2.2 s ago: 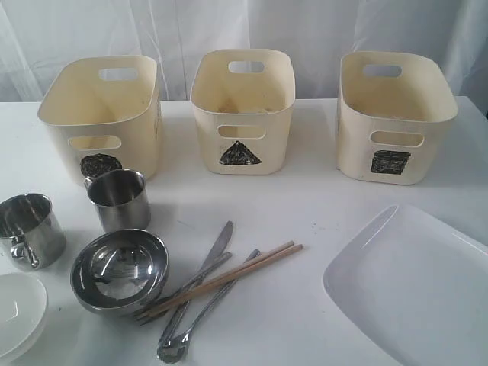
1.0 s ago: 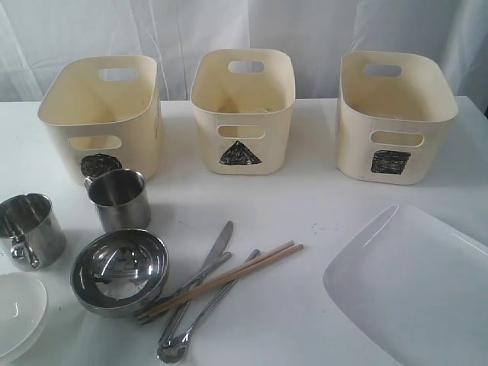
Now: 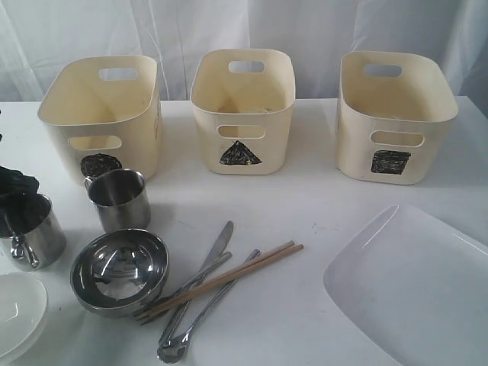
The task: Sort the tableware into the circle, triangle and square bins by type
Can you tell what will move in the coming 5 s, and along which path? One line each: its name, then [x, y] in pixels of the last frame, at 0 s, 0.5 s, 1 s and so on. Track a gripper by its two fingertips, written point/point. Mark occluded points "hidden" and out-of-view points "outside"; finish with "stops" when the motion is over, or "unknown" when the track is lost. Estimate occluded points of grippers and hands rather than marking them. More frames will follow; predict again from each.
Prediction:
small steel mug: [30, 231] [21, 179] [12, 126] [2, 74] [44, 45] [79, 69] [99, 119] [95, 124] stops
robot's left gripper: outside/[32, 201] outside/[32, 226] outside/[2, 217] outside [19, 33]/[27, 31] [60, 50]/[80, 45] [77, 58]/[114, 53] outside [54, 204]/[68, 200] [57, 181]/[100, 164] [81, 210]/[122, 188]

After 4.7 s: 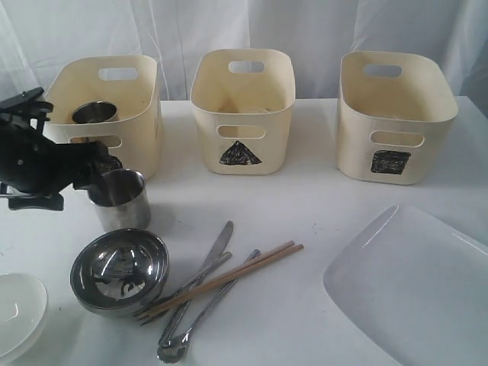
steel mug: [119, 201] [119, 201] [116, 201] [109, 190] [91, 165] [76, 134] [71, 88] [82, 83] [98, 83] [105, 103] hidden
robot's left gripper: [69, 203]/[116, 180] [82, 206]/[121, 183] [100, 207]/[107, 202] [96, 190]/[103, 186] [71, 162]/[81, 159] [52, 123]/[62, 121] [38, 63]/[47, 61] [33, 22]/[42, 21] [74, 64]/[82, 63] [87, 83]/[106, 82] [77, 78]/[112, 71]

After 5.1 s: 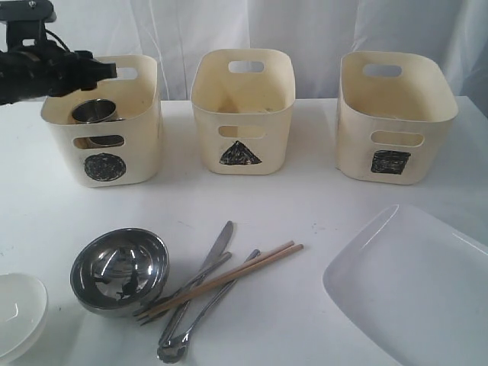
steel bowl: [120, 272] [120, 272] [120, 272] [120, 272] [120, 272] [120, 272] [124, 279] [122, 251] [109, 193] [75, 124] [37, 61]
robot's left gripper: [72, 65]/[108, 58] [59, 72]/[101, 68] [41, 226]/[83, 227] [77, 235]/[113, 240] [68, 237]/[106, 239] [84, 267]/[120, 268] [108, 278]/[120, 278] [108, 269]/[120, 269] [87, 178]/[101, 179] [32, 97]/[48, 97] outside

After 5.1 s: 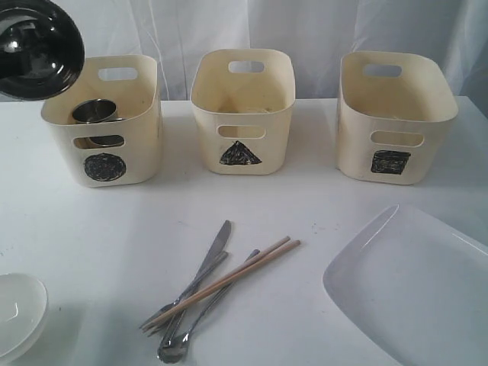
steel bowl: [29, 48] [113, 43] [129, 77] [128, 81] [128, 86] stops
small white bowl: [9, 318] [9, 318] [9, 318] [9, 318] [9, 318] [9, 318] [9, 318] [9, 318] [9, 318] [12, 315] [23, 306]
robot's left gripper: outside [80, 23]/[93, 24] [102, 60]/[114, 62] [82, 25]/[113, 29] [58, 162]/[61, 163] outside outside outside/[17, 293] outside/[31, 277] outside/[42, 297] [12, 283]/[29, 290]

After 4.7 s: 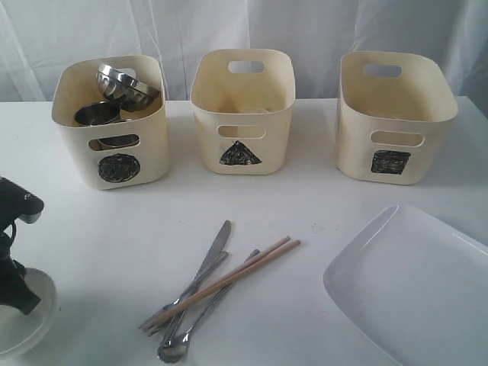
small white bowl: [14, 313] [29, 301] [39, 275] [65, 61] [98, 60] [110, 79] [109, 107] [108, 113] stops
robot's left gripper: [5, 281]/[35, 295] [13, 283]/[29, 290] [15, 255]/[22, 257] outside [74, 53]/[81, 53] [83, 71]/[89, 71] [66, 76]/[110, 74] [25, 5]/[77, 5] [19, 169]/[23, 170] [1, 225]/[5, 225] outside

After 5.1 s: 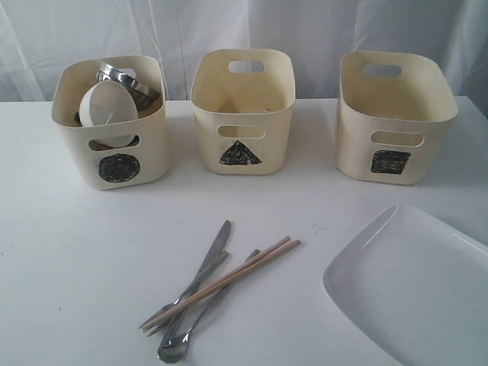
robot's right gripper: outside outside outside outside outside outside outside outside outside outside [335, 73]/[335, 73]

